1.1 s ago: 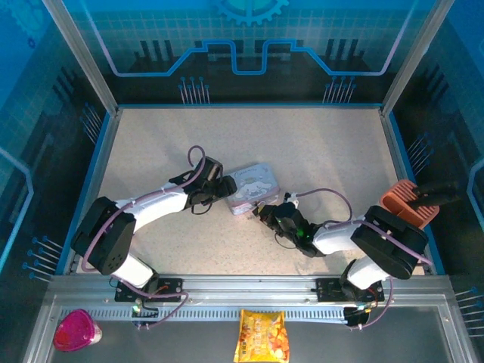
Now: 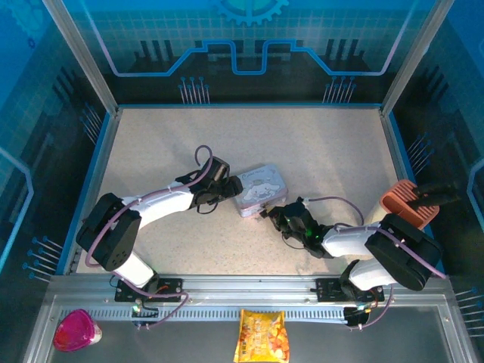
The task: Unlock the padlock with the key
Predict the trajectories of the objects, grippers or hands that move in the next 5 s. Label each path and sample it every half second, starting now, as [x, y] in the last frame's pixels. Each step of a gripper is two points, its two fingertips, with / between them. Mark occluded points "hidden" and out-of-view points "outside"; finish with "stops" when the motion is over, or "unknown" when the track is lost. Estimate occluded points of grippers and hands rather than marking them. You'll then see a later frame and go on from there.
small black padlock with key: [264, 213] [266, 213] [269, 211] [275, 210] [284, 217] [292, 230] [295, 233] stops
robot's left gripper: [221, 194]/[237, 188] [222, 195]/[239, 189] [226, 197]/[243, 192] [222, 196]/[239, 190] [207, 193]/[227, 189] [180, 192]/[206, 190] [171, 192]/[198, 189] [165, 188]/[193, 185] [165, 173]/[194, 175] [159, 168]/[187, 170] [157, 173]/[183, 174]
robot's right gripper: [271, 212]/[271, 212] [274, 211]/[274, 211] [276, 210]/[276, 210] [282, 211]/[282, 211] [290, 216]/[290, 216] [295, 227]/[295, 227] [297, 230]/[301, 230] [296, 216]/[308, 216] [299, 187]/[327, 180] [311, 183]/[338, 177] [310, 173]/[336, 168]

